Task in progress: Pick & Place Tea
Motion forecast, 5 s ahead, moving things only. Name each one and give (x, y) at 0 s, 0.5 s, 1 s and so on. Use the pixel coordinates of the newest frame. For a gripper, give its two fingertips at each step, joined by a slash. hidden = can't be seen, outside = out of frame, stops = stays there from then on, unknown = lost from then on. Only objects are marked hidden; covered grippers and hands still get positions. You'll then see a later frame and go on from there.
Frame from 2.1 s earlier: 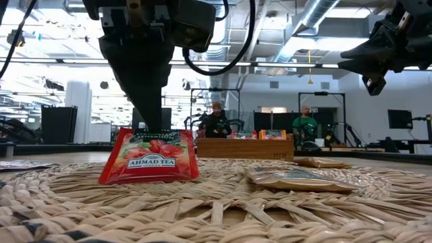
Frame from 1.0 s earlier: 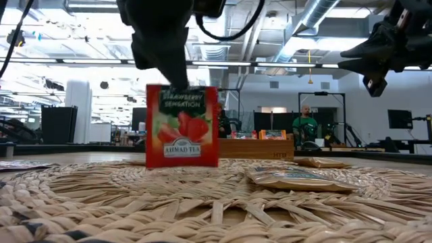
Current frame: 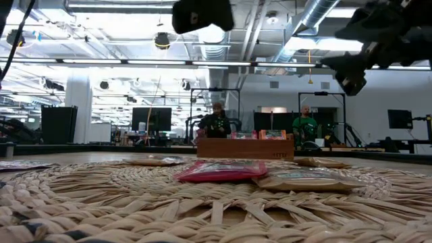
red strawberry tea packet: (222, 171) (222, 171) (222, 171) (222, 171) (227, 170) (235, 167) (252, 119) (276, 45) (277, 41) (278, 37) (279, 38)
tan tea packet: (307, 180) (307, 180) (307, 180) (307, 180) (311, 181) (314, 182) (303, 180) (287, 177) stops
robot's left gripper: (230, 27)/(230, 27) (214, 92)/(215, 87) (231, 130)/(236, 118) (227, 152)/(231, 145) (219, 175)/(221, 177) (219, 176)/(219, 177) (216, 120)/(216, 120) (262, 45)/(262, 45) (265, 39)/(265, 39) stops
robot's right gripper: (334, 37)/(321, 61) (324, 43)/(312, 66) (325, 46)/(313, 70) (325, 50)/(314, 74) (326, 55)/(315, 78) (327, 58)/(315, 81) (326, 55)/(315, 78) (317, 31)/(303, 55) (285, 32)/(276, 56) (271, 36)/(264, 57) (271, 42)/(270, 43)

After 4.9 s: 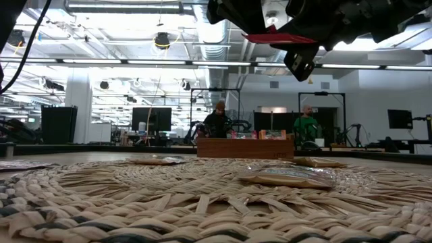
red strawberry tea packet: (279, 38) (278, 45) (266, 64) (251, 86) (245, 109) (238, 122) (241, 129) (240, 136) stops
robot's left gripper: (263, 38)/(263, 38) (263, 38)/(263, 38) (239, 50)/(245, 45) (181, 60)/(183, 65) (149, 68)/(153, 67) (137, 66)/(140, 59) (137, 65)/(139, 56) stops
robot's right gripper: (271, 41)/(269, 44) (269, 42)/(269, 42) (262, 53)/(262, 53) (253, 78)/(253, 78) (247, 99)/(247, 99) (239, 111)/(239, 111) (241, 116)/(241, 116) (238, 126)/(238, 126) (241, 127)/(241, 127) stops

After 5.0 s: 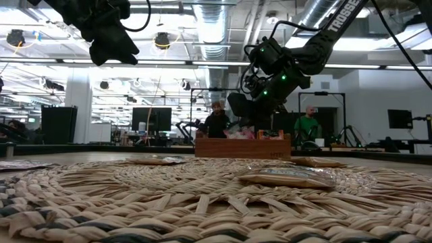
robot's left gripper: (138, 62)/(139, 53) (137, 61)/(138, 52) (140, 58)/(141, 49) (140, 59)/(141, 49) (140, 59)/(140, 49) (140, 59)/(140, 49) (140, 59)/(140, 49) (139, 60)/(140, 50) (135, 64)/(137, 53) (128, 70)/(131, 60) (127, 72)/(129, 62)
robot's right gripper: (239, 127)/(243, 127) (242, 121)/(247, 121) (233, 111)/(235, 111) (230, 124)/(232, 124) (238, 130)/(239, 130) (242, 134)/(243, 134) (244, 120)/(244, 120) (278, 71)/(279, 72) (306, 67)/(304, 69) (319, 140)/(309, 141) (309, 158)/(299, 157)

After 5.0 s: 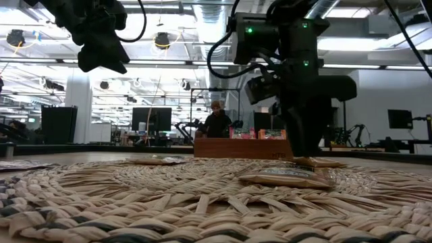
tan tea packet: (317, 162) (317, 160) (318, 159) (297, 144) (253, 72) (231, 46) (231, 44) (229, 42) (227, 41) (225, 40) (223, 44)
robot's left gripper: (127, 72)/(129, 62) (127, 72)/(129, 62) (127, 72)/(129, 62) (128, 71)/(130, 61) (166, 38)/(167, 22) (202, 25)/(205, 9) (225, 28)/(229, 14) (227, 32)/(231, 18) (228, 30)/(231, 20) (231, 24)/(231, 24) (230, 28)/(230, 28)
robot's right gripper: (309, 158)/(299, 157) (309, 170)/(302, 168) (307, 170)/(306, 170) (293, 143)/(293, 143) (256, 57)/(256, 57) (240, 39)/(240, 39) (240, 39)/(240, 39) (236, 35)/(236, 35) (235, 34)/(235, 34) (235, 34)/(235, 34) (240, 34)/(240, 36)

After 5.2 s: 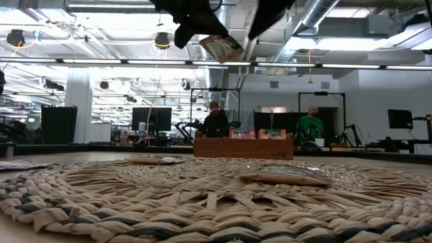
tan tea packet: (221, 47) (219, 75) (218, 101) (218, 119) (216, 124) (214, 127) (214, 128) (215, 131) (215, 142) stops
robot's left gripper: (227, 34)/(227, 34) (231, 70)/(231, 70) (212, 88)/(212, 88) (215, 108)/(215, 108) (214, 111)/(214, 111) (212, 114)/(212, 114) (212, 116)/(212, 116) (214, 116)/(214, 115) (212, 116)/(216, 114) (204, 84)/(206, 79) (181, 57)/(183, 50)
robot's right gripper: (249, 38)/(249, 40) (294, 49)/(293, 49) (300, 21)/(301, 24) (299, 13)/(301, 18) (303, 21)/(304, 25) (307, 15)/(308, 21) (307, 16)/(307, 22) (307, 16)/(307, 22) (307, 16)/(307, 22) (307, 18)/(308, 24) (310, 27)/(311, 32)

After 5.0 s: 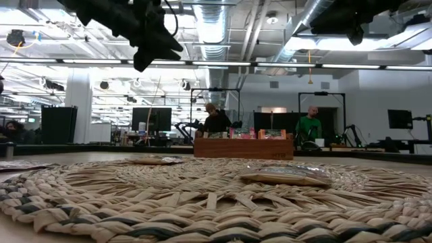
robot's left gripper: (181, 57)/(183, 50) (170, 65)/(172, 57) (162, 114)/(166, 111) (164, 132)/(167, 130) (163, 132)/(167, 131) (159, 140)/(165, 135) (153, 160)/(158, 158) (173, 135)/(178, 132) (153, 159)/(156, 159) (151, 163)/(153, 165) (151, 164)/(152, 164)
robot's right gripper: (310, 27)/(311, 32) outside outside stops

